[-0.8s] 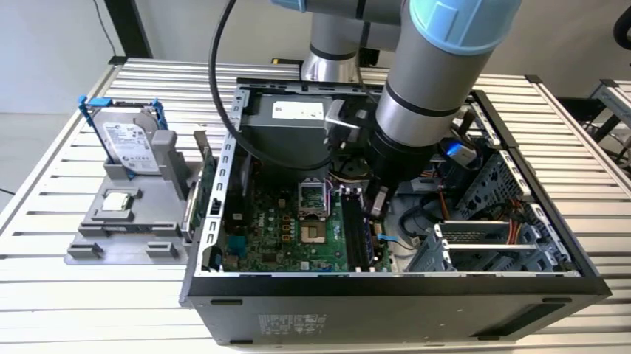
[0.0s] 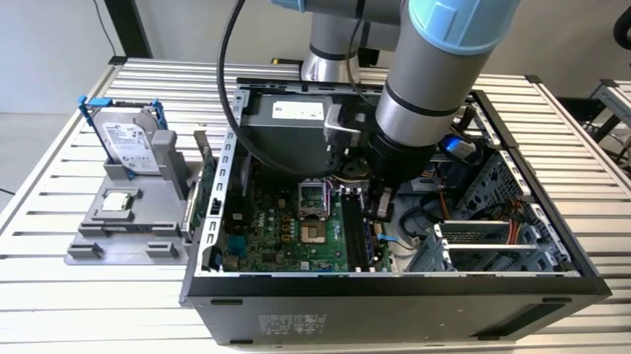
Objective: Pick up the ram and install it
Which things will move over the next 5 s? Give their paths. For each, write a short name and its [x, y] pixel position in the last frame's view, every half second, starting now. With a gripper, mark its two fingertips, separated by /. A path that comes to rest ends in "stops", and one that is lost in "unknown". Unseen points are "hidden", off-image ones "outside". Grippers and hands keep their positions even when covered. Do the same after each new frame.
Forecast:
gripper: [370, 215]/[370, 215] [370, 215]/[370, 215] [369, 214]/[369, 214] [369, 214]/[369, 214] [369, 214]/[369, 214] [367, 212]/[367, 212] [366, 212]/[366, 212] [364, 213]/[364, 213] [366, 208]/[366, 208] [368, 200]/[368, 200] [369, 199]/[369, 199]

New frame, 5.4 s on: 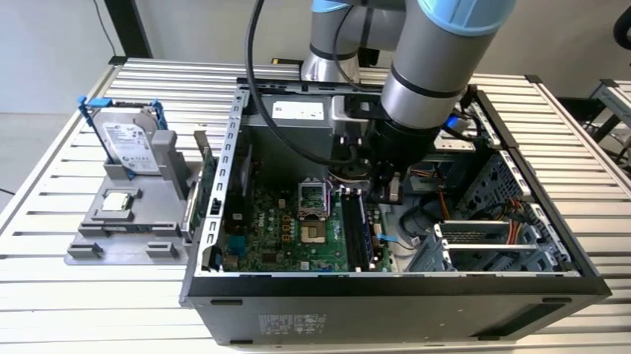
gripper: [372, 200]/[372, 200] [375, 207]/[375, 207] [376, 212]/[376, 212] [375, 217]/[375, 217] [375, 221]/[375, 221] [374, 228]/[374, 228] [376, 221]/[376, 221] [380, 213]/[380, 213] [384, 204]/[384, 204] [386, 197]/[386, 197] [386, 197]/[386, 197]

